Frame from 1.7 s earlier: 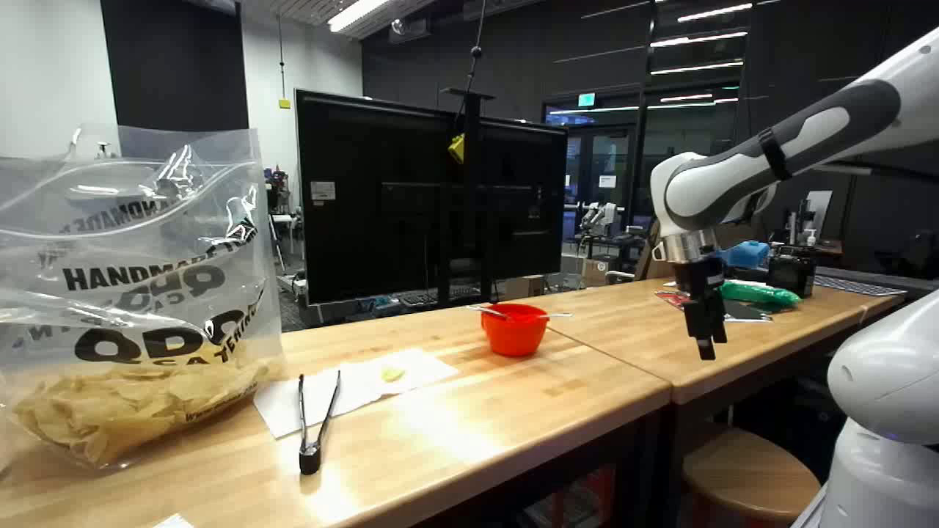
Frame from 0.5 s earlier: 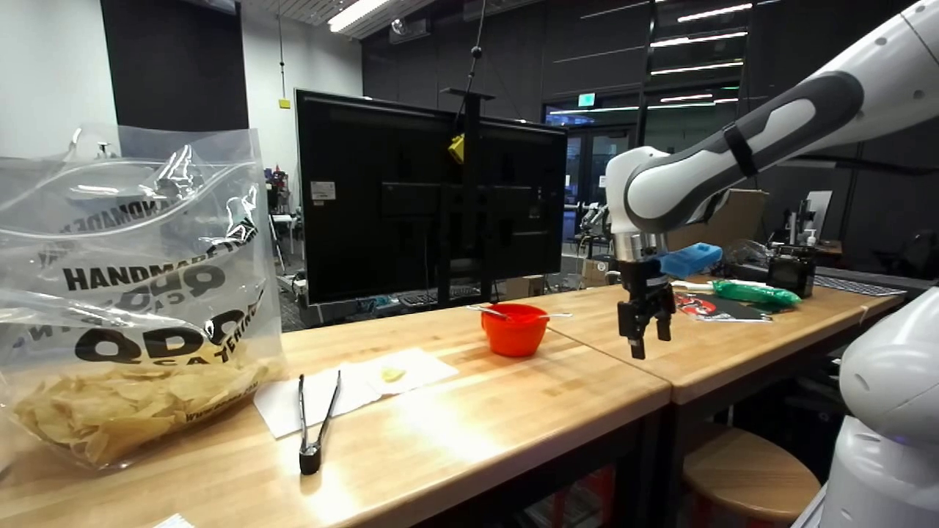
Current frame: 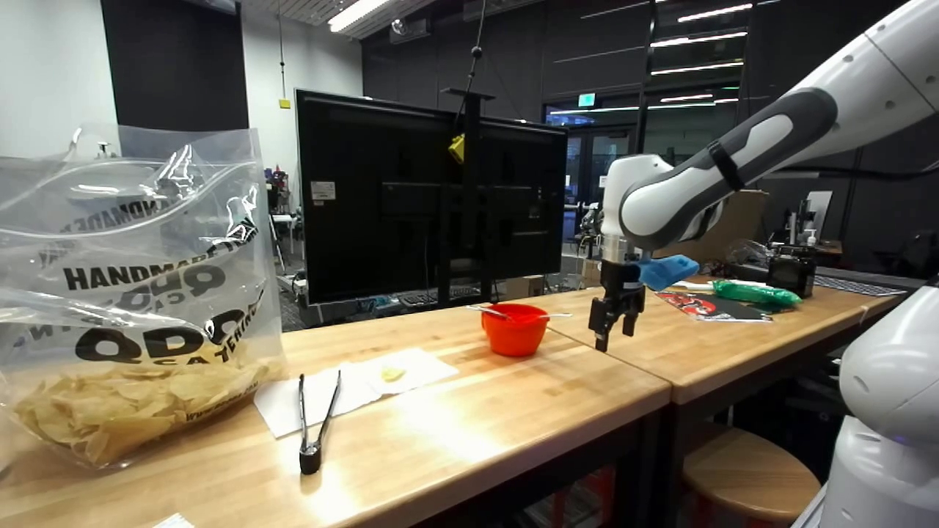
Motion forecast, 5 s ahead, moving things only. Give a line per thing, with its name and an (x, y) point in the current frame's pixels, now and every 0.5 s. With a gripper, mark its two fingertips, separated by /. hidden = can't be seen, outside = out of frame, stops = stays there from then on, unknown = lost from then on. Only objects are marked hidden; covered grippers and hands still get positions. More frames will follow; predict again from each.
gripper: (626, 335)/(603, 349) (618, 332)/(599, 347) (596, 315)/(581, 332) (597, 322)/(587, 341) (609, 325)/(608, 346) (593, 310)/(597, 332) (568, 309)/(574, 331) (556, 311)/(563, 334) (556, 310)/(561, 326) (560, 315)/(561, 319) (560, 313)/(561, 318)

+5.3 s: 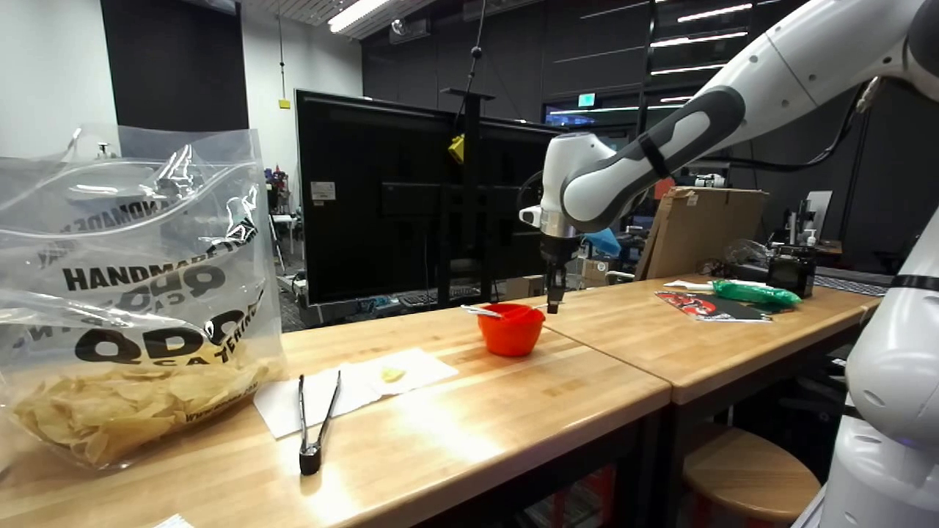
red measuring cup with metal handle: (524, 318) (515, 308) (512, 301) (502, 311) (508, 336) (510, 355) (498, 359) (479, 361) (460, 358) (449, 352) (441, 345)
gripper: (552, 307)/(552, 311) (540, 294)/(541, 299) (537, 287)/(538, 292) (526, 293)/(527, 299) (535, 322)/(536, 328) (542, 344)/(543, 350) (524, 345)/(524, 352) (506, 348)/(506, 355) (490, 348)/(490, 355) (473, 337)/(472, 344) (469, 337)/(468, 343)

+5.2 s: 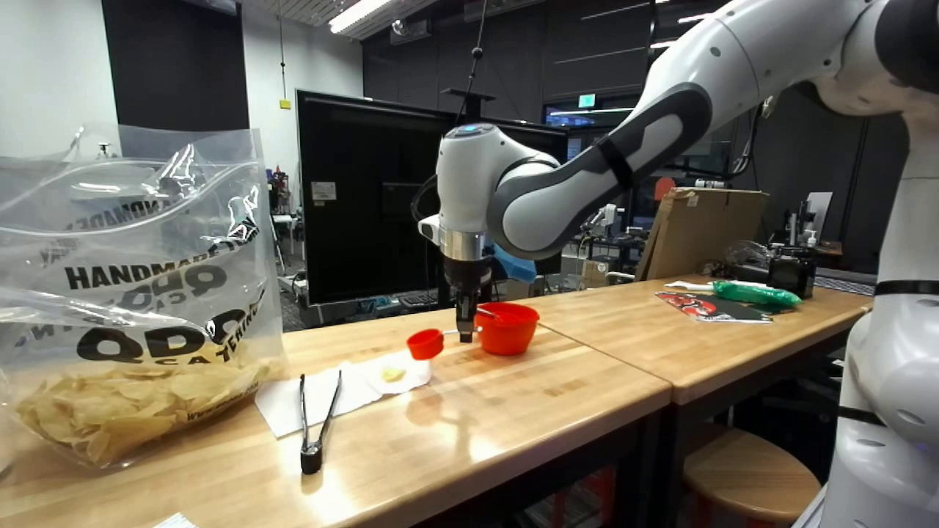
red measuring cup with metal handle: (437, 342) (438, 333) (444, 330) (445, 337) (446, 346) (451, 356) (462, 362) stops
gripper: (466, 331)/(465, 337) (465, 321)/(464, 328) (471, 321)/(470, 327) (473, 329)/(472, 335) (473, 335)/(473, 341) (477, 342)/(476, 349) (489, 343)/(485, 364) (503, 334)/(498, 363) (492, 329)/(488, 359) (477, 319)/(474, 352) (459, 314)/(459, 348)

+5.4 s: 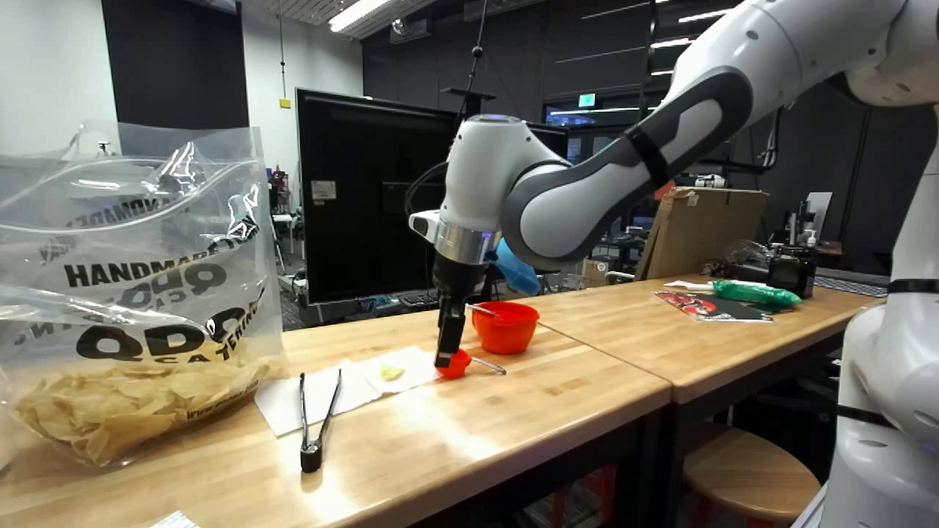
gripper: (442, 327)/(441, 362) (397, 349)/(384, 381) (375, 292)/(352, 319) (401, 296)/(370, 320) (413, 323)/(379, 344) (413, 338)/(374, 356) (403, 354)/(362, 373) (375, 357)/(328, 380) (365, 373)/(314, 399) stops

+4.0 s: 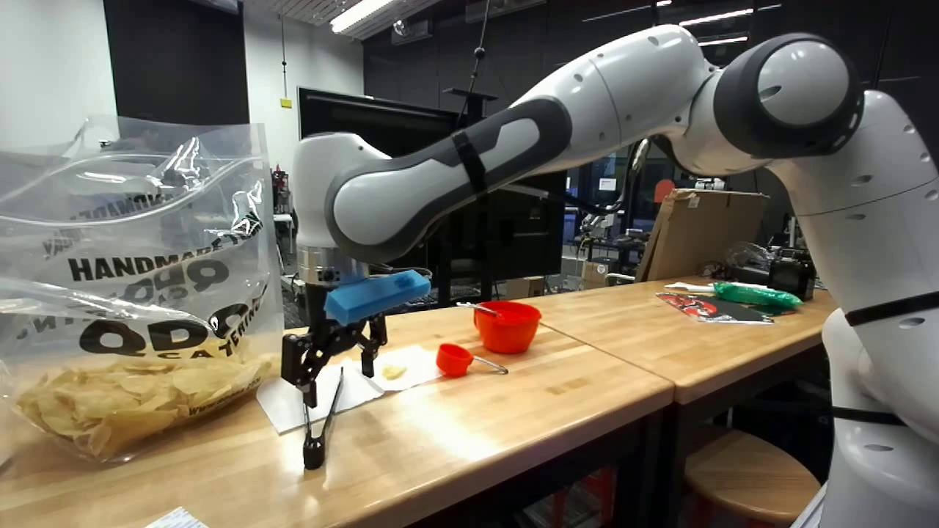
black tongs: (318, 422) (318, 422) (318, 422) (319, 422) (322, 420) (329, 415) (340, 404) (339, 391) (342, 355) (365, 313) (413, 284)
gripper: (365, 373)/(314, 399) (364, 374)/(313, 399) (367, 370)/(316, 393) (365, 374)/(322, 394) (366, 379)/(323, 400) (354, 390)/(337, 399) (347, 391)/(345, 392) (346, 381)/(344, 382) (349, 345)/(347, 346) (368, 291)/(366, 291) (424, 272)/(422, 272)

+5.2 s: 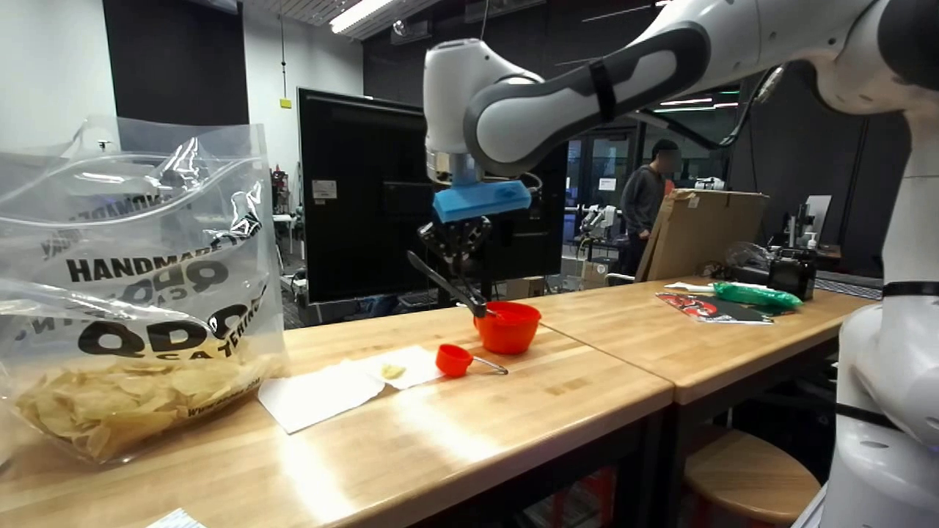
black tongs: (448, 283) (545, 280) (557, 284) (563, 288) (568, 292) (570, 300) (570, 307) (568, 307) (571, 320) (574, 334) (577, 348)
gripper: (459, 269)/(457, 269) (551, 268)/(549, 269) (590, 281)/(589, 282) (581, 283)/(580, 283) (564, 285)/(563, 286) (560, 291)/(559, 291) (569, 300)/(568, 300) (566, 301)/(565, 301) (572, 314)/(571, 314) (577, 333)/(576, 334) (577, 333)/(574, 335)

